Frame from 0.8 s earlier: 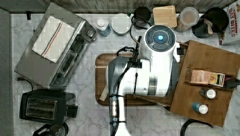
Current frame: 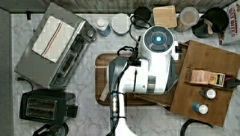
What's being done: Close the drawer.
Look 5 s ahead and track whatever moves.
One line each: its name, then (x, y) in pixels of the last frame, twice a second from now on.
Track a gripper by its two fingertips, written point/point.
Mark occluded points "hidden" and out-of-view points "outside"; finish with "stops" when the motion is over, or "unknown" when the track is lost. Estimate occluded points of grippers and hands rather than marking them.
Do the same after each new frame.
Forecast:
wooden drawer with black handle: (161, 71) (161, 71) (161, 71) (161, 71) (161, 71) (161, 71) (166, 72) (172, 74) (181, 76) (191, 79) (193, 79)
gripper: (148, 61)/(145, 58) (141, 60)/(138, 58) (125, 57)/(122, 55) (119, 57)/(117, 56) (123, 59)/(120, 58) (124, 63)/(121, 63) (128, 69)/(125, 68) (138, 68)/(135, 68) (150, 68)/(147, 67) (169, 73)/(166, 72) (169, 73)/(166, 72)

